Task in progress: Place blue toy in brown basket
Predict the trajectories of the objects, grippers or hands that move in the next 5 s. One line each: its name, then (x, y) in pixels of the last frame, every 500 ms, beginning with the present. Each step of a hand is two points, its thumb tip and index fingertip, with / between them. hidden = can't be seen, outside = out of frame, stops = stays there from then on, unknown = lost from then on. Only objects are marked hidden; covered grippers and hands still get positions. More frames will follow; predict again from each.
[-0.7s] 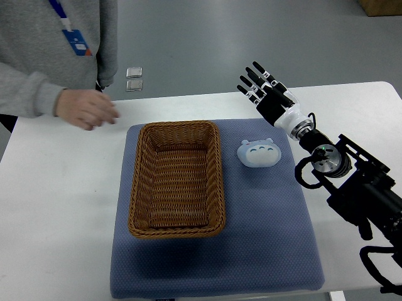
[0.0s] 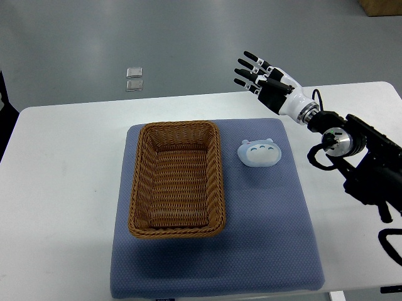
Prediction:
light blue plush toy: (259, 154) (259, 154) (259, 154) (259, 154) (259, 147) (263, 130) (203, 145) (161, 167) (156, 188) (162, 190) (163, 189)
five-fingered robot hand: (241, 73)/(235, 80) (266, 117)/(246, 101) (275, 148)/(248, 118) (265, 160)/(242, 129) (265, 159)/(248, 130) (269, 141)/(261, 116) (211, 154)/(199, 127) (171, 175)/(155, 148) (168, 198)/(148, 172) (179, 196)/(152, 170) (191, 148)/(169, 125)

